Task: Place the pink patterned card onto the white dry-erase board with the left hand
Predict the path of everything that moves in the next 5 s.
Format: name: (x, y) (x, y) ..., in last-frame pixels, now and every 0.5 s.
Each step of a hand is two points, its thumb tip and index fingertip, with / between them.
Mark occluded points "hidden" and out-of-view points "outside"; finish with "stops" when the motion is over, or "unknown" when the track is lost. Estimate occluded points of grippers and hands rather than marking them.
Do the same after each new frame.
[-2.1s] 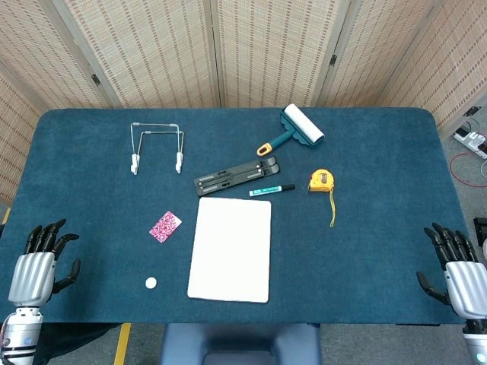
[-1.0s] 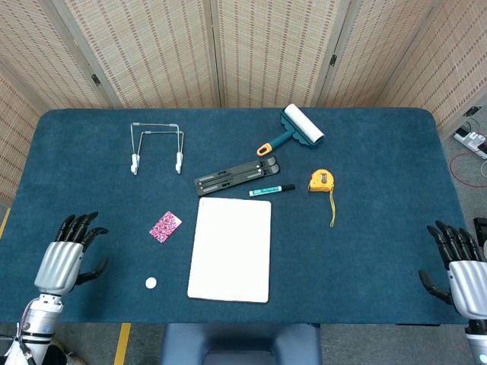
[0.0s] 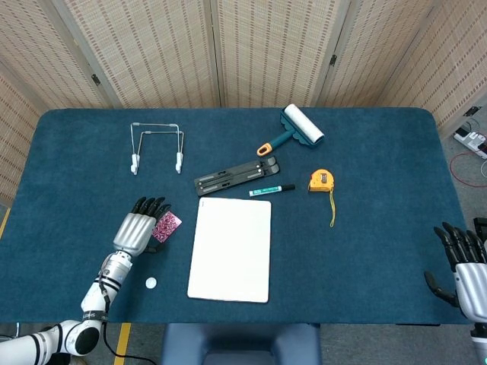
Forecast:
pink patterned card: (165, 227) (165, 227) (165, 225) (161, 221) (158, 219) (158, 219) (159, 220) (161, 221) (191, 236) (215, 248) (220, 248)
left robot hand: (163, 246)/(170, 206) (168, 243)/(174, 204) (168, 240)/(172, 203) (157, 235)/(158, 199) (156, 232)/(157, 202) (160, 232)/(160, 206) (161, 232)/(161, 207) (163, 233)/(162, 208) (189, 249)/(195, 223) (212, 261)/(222, 233) (208, 261)/(220, 231)

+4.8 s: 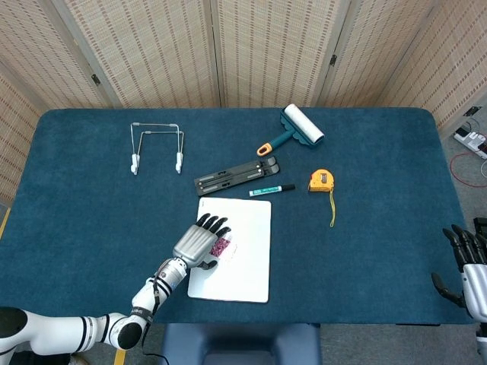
small white round magnet: (151, 283) (151, 283) (151, 283) (151, 283) (151, 283) (151, 283) (151, 283) (151, 283) (171, 265) (203, 252) (219, 246)
left robot hand: (216, 262)/(231, 230) (196, 258)/(205, 232) (161, 275)/(170, 251) (153, 287)/(162, 264) (150, 293)/(158, 271) (150, 290)/(157, 270) (150, 290)/(155, 271) (151, 290)/(155, 271) (168, 273)/(176, 254) (201, 259)/(207, 243) (218, 254)/(225, 235)
right robot hand: (434, 274)/(444, 229) (428, 272)/(438, 227) (422, 271)/(430, 227) (419, 272)/(426, 227) (419, 273)/(425, 228) (419, 272)/(426, 228) (419, 274)/(426, 229) (418, 274)/(425, 229) (421, 273)/(428, 228) (427, 272)/(435, 228) (430, 273)/(440, 228)

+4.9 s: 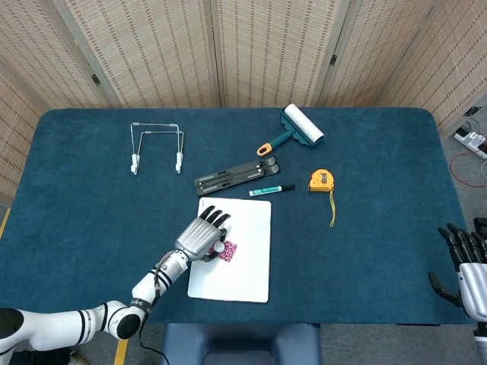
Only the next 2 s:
left robot hand: (218, 254)/(224, 237) (218, 254)/(231, 227) (203, 248)/(215, 211) (153, 242)/(155, 204) (114, 249)/(111, 212)

